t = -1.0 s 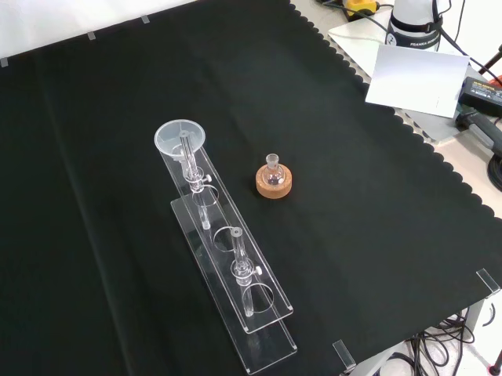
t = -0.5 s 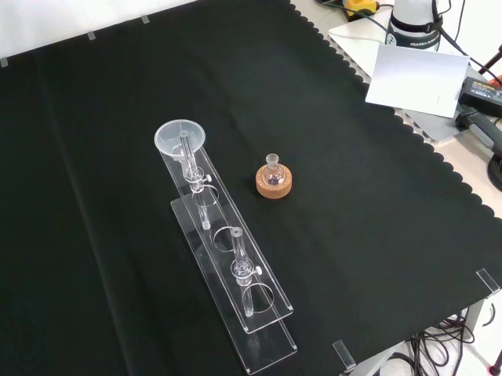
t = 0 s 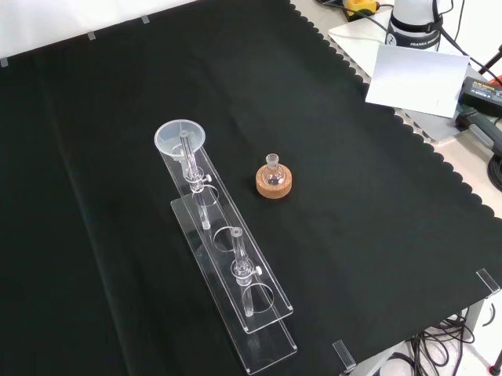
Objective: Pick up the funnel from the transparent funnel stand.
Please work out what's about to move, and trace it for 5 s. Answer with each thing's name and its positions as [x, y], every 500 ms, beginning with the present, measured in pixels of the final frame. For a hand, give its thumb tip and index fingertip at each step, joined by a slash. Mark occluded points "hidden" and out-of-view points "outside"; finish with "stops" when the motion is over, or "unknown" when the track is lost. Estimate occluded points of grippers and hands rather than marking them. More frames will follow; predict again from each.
white and black five-fingered robot hand: outside outside [231, 21]/[167, 16] [223, 49]/[155, 44] [226, 68]/[154, 68] [224, 98]/[147, 97] [232, 117]/[153, 117] [228, 128]/[147, 128] [226, 139]/[146, 142] [228, 144]/[148, 149] [225, 148]/[145, 155]

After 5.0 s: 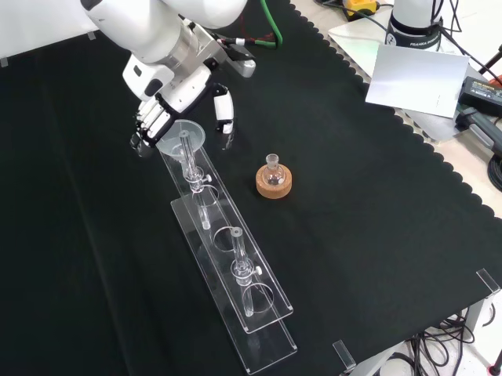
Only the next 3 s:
translucent plastic funnel: [180, 141] [180, 141] [183, 140] [186, 126] [190, 112] [207, 93] [227, 73]
white and black five-fingered robot hand: [225, 148]/[145, 155] [224, 154]/[144, 161] [220, 151]/[151, 159] [221, 138]/[155, 142] [223, 126]/[158, 126] [238, 106]/[174, 104] [258, 85]/[194, 81]

